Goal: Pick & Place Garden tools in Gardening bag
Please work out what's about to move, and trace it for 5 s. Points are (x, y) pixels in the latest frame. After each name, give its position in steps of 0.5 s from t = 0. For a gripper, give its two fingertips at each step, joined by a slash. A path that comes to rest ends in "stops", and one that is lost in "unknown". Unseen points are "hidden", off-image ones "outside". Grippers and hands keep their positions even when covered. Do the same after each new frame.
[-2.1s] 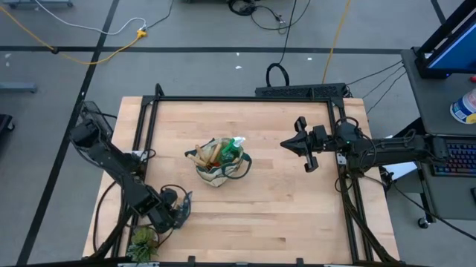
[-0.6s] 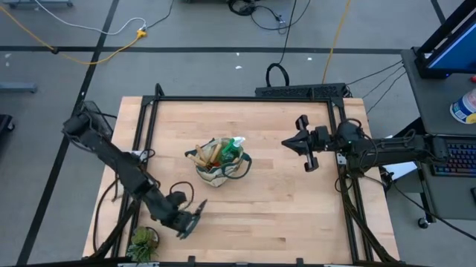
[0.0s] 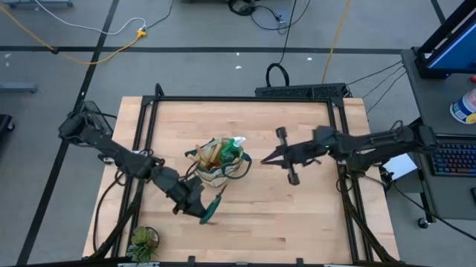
green-handled pruning shears: (213, 206) (215, 202) (222, 186) (229, 174) (232, 172) (231, 172) (230, 171) (230, 171) (229, 168) (224, 160) (218, 153)
robot's left gripper: (207, 220)/(208, 219) (209, 215)/(210, 214) (218, 199)/(219, 198) (225, 186)/(226, 185) (230, 183)/(231, 182) (230, 182)/(232, 180) (230, 182)/(231, 181) (229, 174)/(232, 171) (221, 152)/(223, 151) (194, 126)/(195, 128) (182, 131)/(182, 137)
robot's right gripper: (262, 163)/(261, 162) (246, 179)/(244, 175) (245, 180)/(241, 172) (242, 175)/(239, 167) (233, 179)/(229, 172) (230, 176)/(227, 170) (226, 173)/(225, 170) (226, 172)/(226, 170) (227, 171)/(227, 169) (221, 161)/(220, 158) (211, 145)/(211, 142)

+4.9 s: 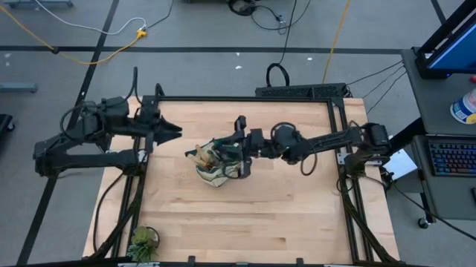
green-handled pruning shears: (220, 154) (210, 150) (207, 150) stops
robot's left gripper: (183, 129)/(182, 134) (183, 135)/(183, 141) (191, 157)/(190, 164) (186, 168)/(185, 176) (186, 172)/(184, 180) (189, 178)/(189, 185) (187, 183)/(187, 191) (189, 182)/(189, 189) (186, 169)/(185, 177) (180, 159)/(180, 166) (178, 159)/(178, 166)
robot's right gripper: (214, 146)/(214, 143) (207, 137)/(207, 134) (204, 138)/(205, 135) (203, 143)/(203, 141) (203, 145)/(203, 142) (202, 147)/(204, 141) (206, 147)/(208, 140) (227, 149)/(227, 148) (242, 150)/(242, 150) (270, 151)/(270, 151) (285, 155)/(285, 155)

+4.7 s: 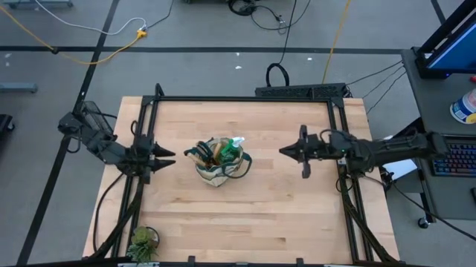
robot's right gripper: (278, 151)/(278, 150) (288, 155)/(288, 155) (298, 150)/(298, 150) (295, 157)/(295, 157) stops

